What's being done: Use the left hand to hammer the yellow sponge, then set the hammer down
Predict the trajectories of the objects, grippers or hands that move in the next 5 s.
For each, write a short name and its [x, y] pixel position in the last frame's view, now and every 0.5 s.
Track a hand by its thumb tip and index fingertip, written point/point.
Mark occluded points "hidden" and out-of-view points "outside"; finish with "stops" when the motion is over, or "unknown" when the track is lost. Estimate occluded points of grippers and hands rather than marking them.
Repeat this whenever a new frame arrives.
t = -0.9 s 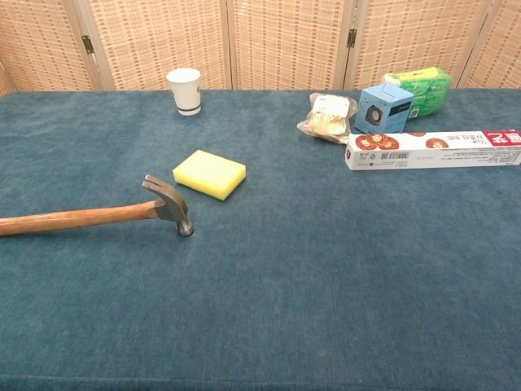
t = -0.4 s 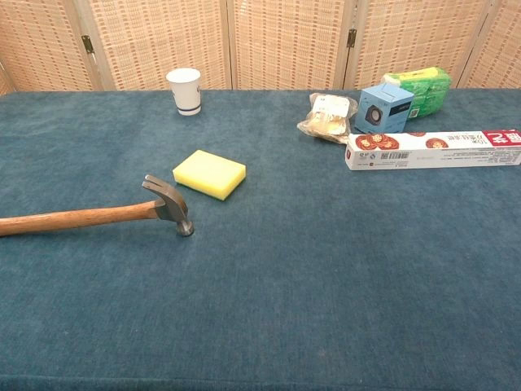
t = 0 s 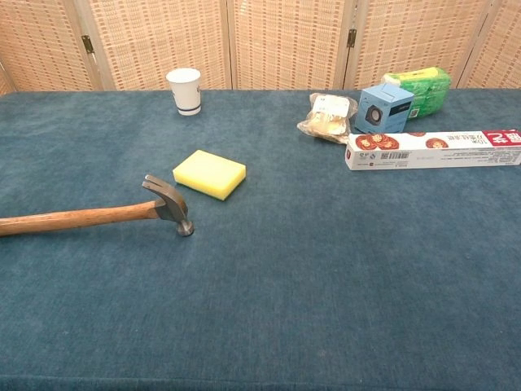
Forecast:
claw hammer with wooden handle: [101, 213] [101, 213] [101, 213] [101, 213] [101, 213] [101, 213] [102, 212] [107, 196] [122, 152] [141, 105] [160, 108]
left robot hand: outside [65, 218]/[104, 149] [88, 220]/[120, 174] [99, 226]/[124, 196] [107, 227]/[126, 204] [112, 227]/[126, 208] [114, 221]/[125, 208] [117, 203]/[129, 191] [123, 161]/[134, 149] [142, 120]/[155, 116] [155, 125]/[162, 134]

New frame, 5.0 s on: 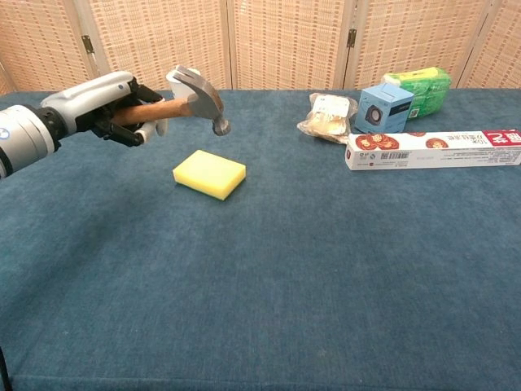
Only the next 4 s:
claw hammer with wooden handle: [160, 108] [159, 125] [164, 137] [162, 134] [158, 137] [146, 133] [115, 166] [97, 191] [97, 199]
left robot hand: [155, 125]/[162, 134] [153, 139]/[161, 149] [157, 148]/[164, 158] [155, 146]/[160, 157] [152, 149]/[157, 159] [142, 147]/[147, 152] [122, 179]/[136, 148] [67, 185]/[85, 120] [3, 165]/[20, 81]

